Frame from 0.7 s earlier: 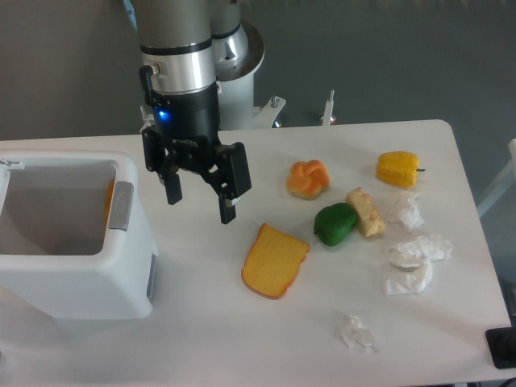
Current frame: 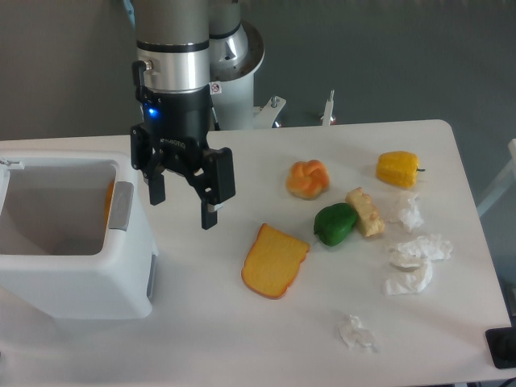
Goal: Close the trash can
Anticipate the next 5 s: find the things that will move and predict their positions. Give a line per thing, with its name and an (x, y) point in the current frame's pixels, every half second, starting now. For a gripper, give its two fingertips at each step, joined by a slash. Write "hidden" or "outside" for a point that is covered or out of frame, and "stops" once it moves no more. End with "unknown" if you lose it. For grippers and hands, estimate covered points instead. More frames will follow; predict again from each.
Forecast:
gripper: (205, 223)/(156, 202) (201, 225)/(154, 202) (193, 218)/(134, 199) (152, 207)/(81, 188) (67, 175)/outside (27, 144)/outside outside outside outside outside outside

